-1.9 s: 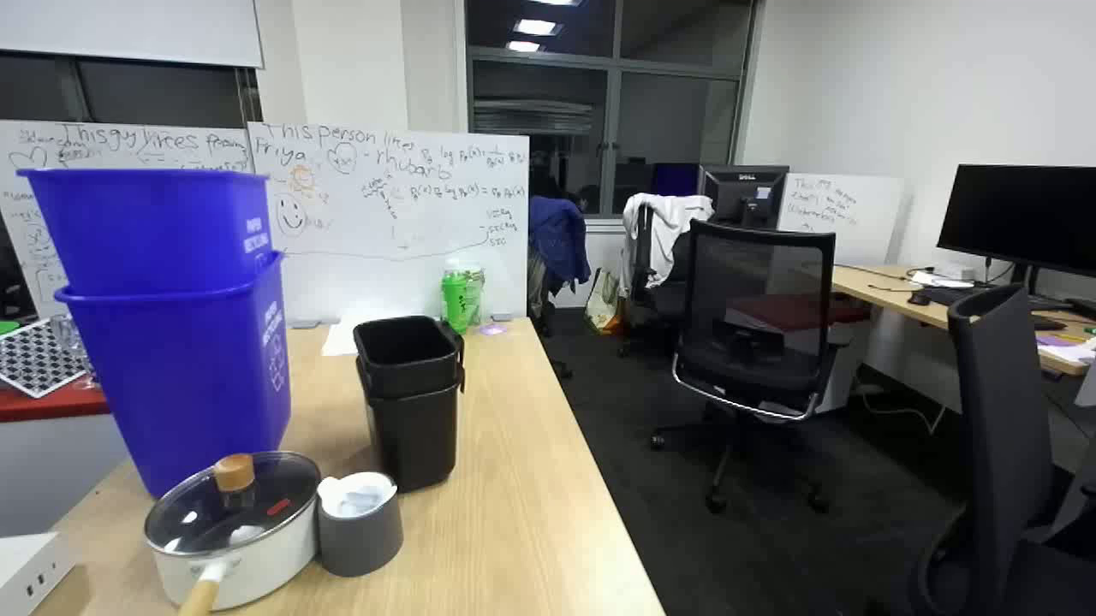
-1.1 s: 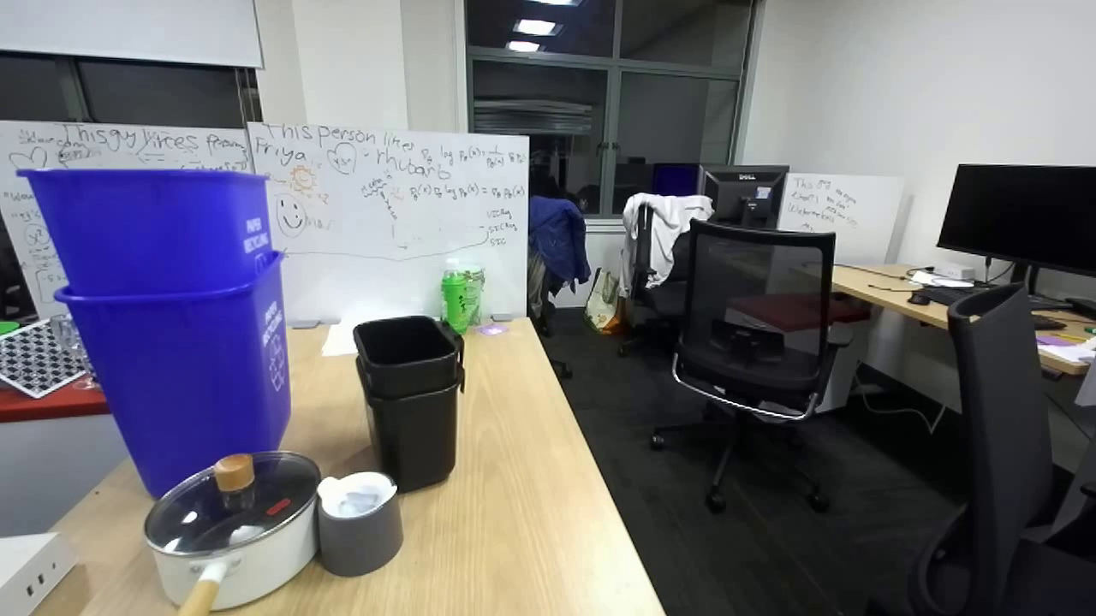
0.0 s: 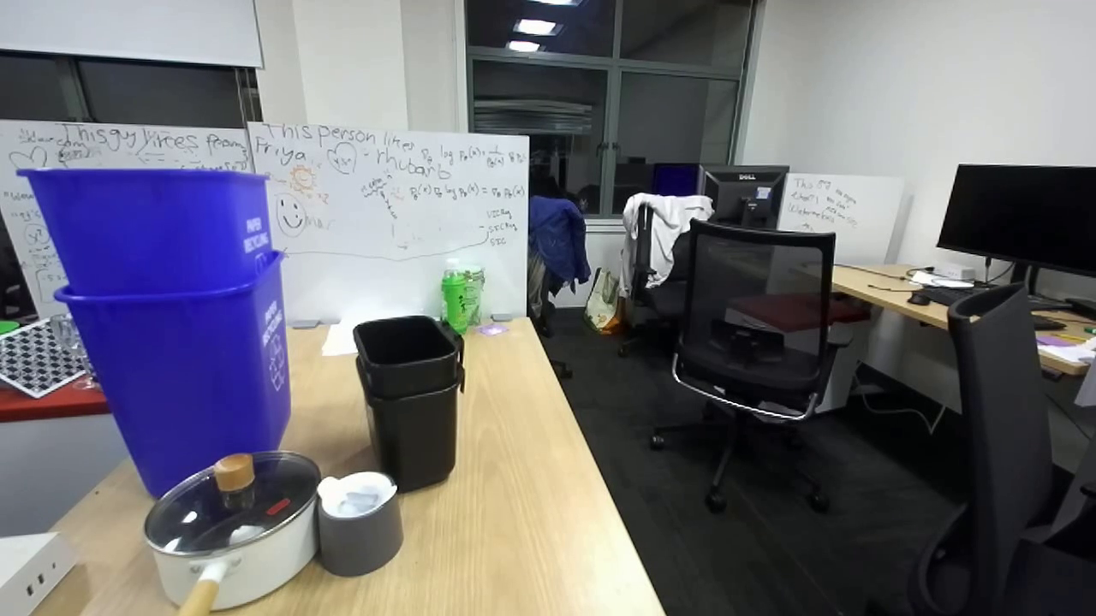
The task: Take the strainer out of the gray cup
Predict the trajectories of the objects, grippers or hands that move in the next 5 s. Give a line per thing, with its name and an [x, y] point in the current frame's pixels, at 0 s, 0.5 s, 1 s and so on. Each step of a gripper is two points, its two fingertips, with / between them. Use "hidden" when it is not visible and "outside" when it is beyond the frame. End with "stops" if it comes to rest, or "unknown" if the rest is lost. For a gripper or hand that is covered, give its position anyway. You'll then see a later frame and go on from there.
black robot gripper: outside [75, 517]/[0, 500] [156, 491]/[70, 483] [161, 493]/[75, 484] [187, 500]/[103, 490] [226, 506]/[145, 496] [260, 512]/[181, 501] [260, 513]/[181, 501] [319, 509]/[245, 498] [368, 503]/[298, 493] [387, 492]/[318, 483]

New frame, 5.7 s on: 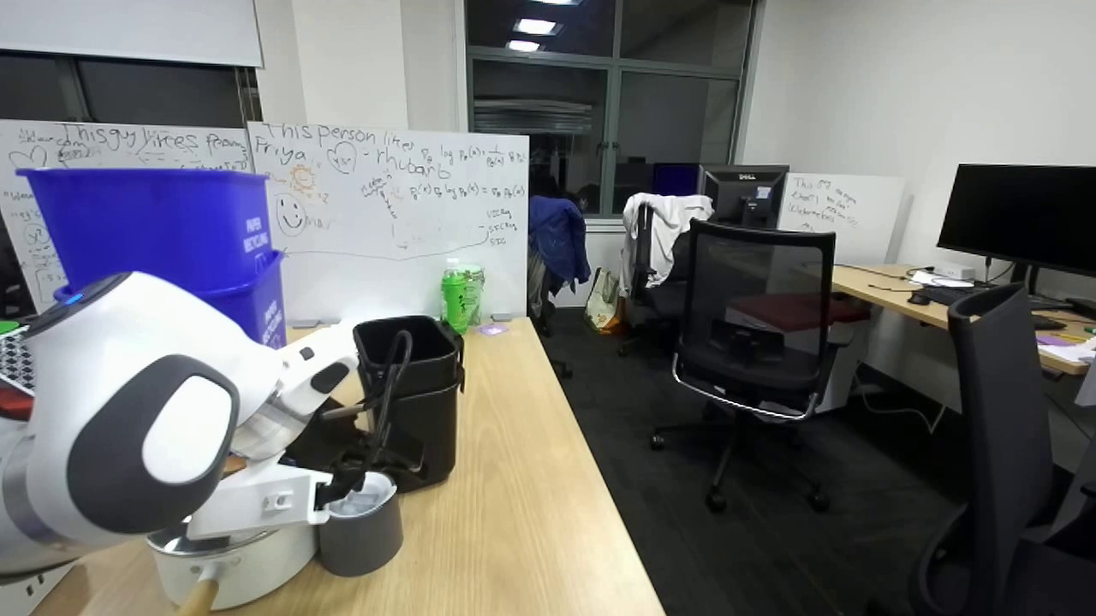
white strainer: [356, 503] [360, 502] [360, 499] [360, 492] [362, 481] [371, 465] [396, 432] [392, 436] [325, 538] [300, 581] [304, 586]
gray cup: [358, 525] [361, 524] [362, 521] [363, 517] [368, 512] [373, 507] stops
black robot gripper: [416, 476]/[348, 469] [414, 482]/[355, 473] [395, 484]/[370, 478] [387, 474]/[375, 469] [386, 457]/[376, 453] [386, 435]/[378, 432] [395, 399]/[386, 397] [401, 388]/[389, 387] [361, 438]/[336, 431] [335, 478]/[306, 472] [319, 511]/[291, 512]

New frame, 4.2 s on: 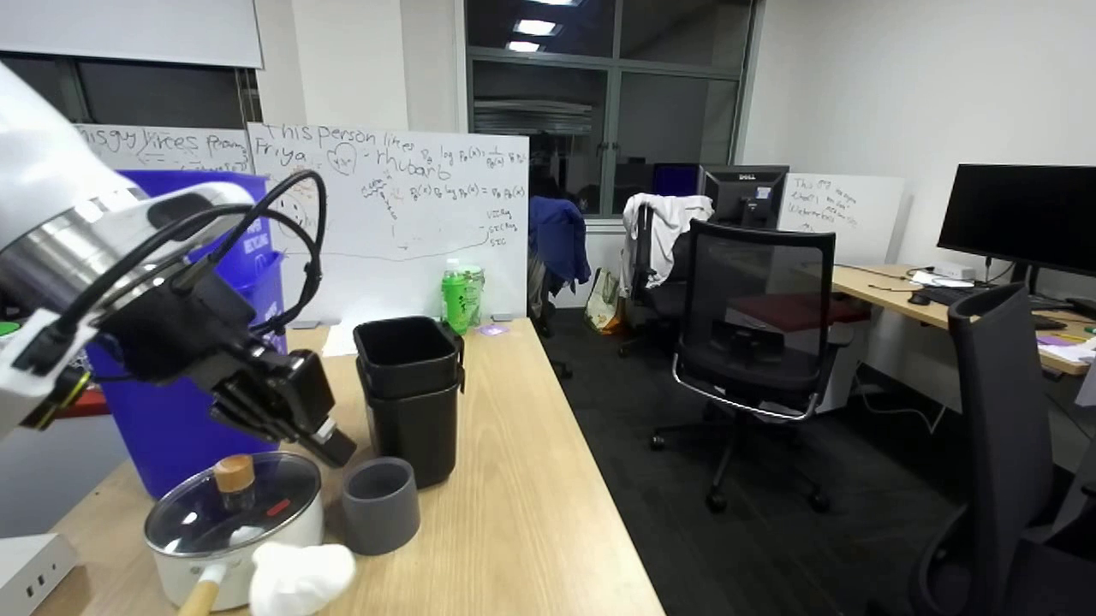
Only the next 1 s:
black robot gripper: [344, 459]/[315, 448] [329, 491]/[300, 488] [313, 524]/[285, 528]

